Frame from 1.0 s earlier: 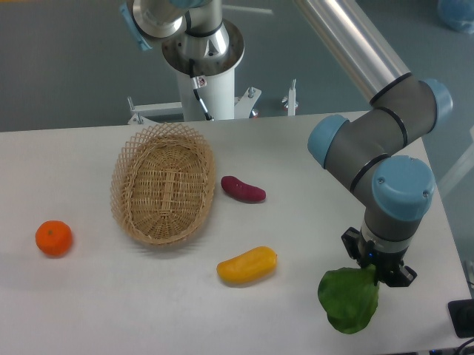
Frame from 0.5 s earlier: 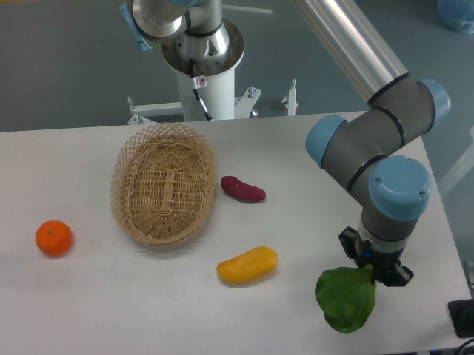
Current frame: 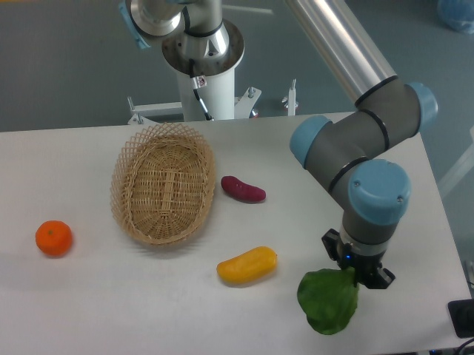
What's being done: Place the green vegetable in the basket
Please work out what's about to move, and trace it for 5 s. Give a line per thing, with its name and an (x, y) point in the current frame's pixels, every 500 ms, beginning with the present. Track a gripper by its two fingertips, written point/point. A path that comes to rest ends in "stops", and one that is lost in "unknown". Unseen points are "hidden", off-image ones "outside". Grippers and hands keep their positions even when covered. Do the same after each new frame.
green bok choy: (336, 290) (289, 266) (232, 231) (187, 200) (165, 191) (159, 192) stops
gripper: (354, 282)/(348, 278) (310, 259)/(305, 254) (251, 223)/(247, 219) (208, 197)/(204, 192) (178, 187)/(174, 179) (182, 194)/(167, 165) (195, 204)/(176, 173) (240, 234)/(215, 204) (288, 265)/(257, 235) (336, 281)/(299, 251) (367, 270)/(329, 241)

